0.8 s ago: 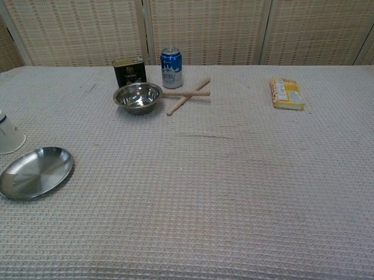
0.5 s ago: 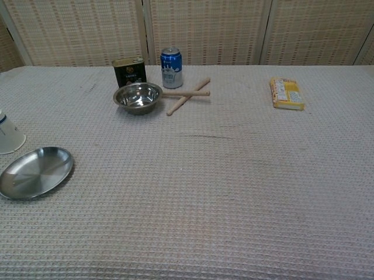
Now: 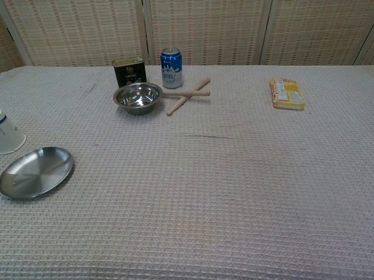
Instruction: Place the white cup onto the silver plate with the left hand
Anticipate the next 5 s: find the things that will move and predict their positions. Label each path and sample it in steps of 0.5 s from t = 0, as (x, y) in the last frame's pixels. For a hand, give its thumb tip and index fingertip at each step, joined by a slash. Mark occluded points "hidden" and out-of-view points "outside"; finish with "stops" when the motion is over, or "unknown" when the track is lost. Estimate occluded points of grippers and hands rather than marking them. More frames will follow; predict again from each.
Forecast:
white die: hidden hidden hidden hidden hidden (18, 158) (29, 169) (27, 184) stops
left robot hand: outside outside outside outside outside (16, 164)/(25, 154) (21, 151)/(37, 132) (4, 115)/(22, 85) (0, 120)/(10, 91) (0, 130)/(6, 108) (0, 130)/(7, 112)

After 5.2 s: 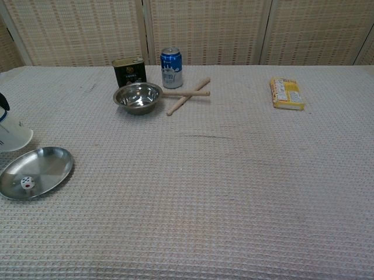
white paper cup: (8, 129) (16, 166) (25, 153) (26, 159) (23, 165) (24, 153) (28, 167) (23, 157) (18, 145) (5, 138) (2, 143)
white die: (27, 183) hidden (38, 170) hidden hidden hidden hidden hidden (32, 180) stops
left robot hand: (0, 128)/(9, 110) (0, 163)/(18, 145) (8, 154)/(29, 134) (8, 160)/(33, 139) (4, 166)/(30, 145) (8, 155)/(31, 134) (9, 167)/(36, 146) (6, 159)/(30, 139) (2, 145)/(23, 126) outside (0, 137)/(8, 105)

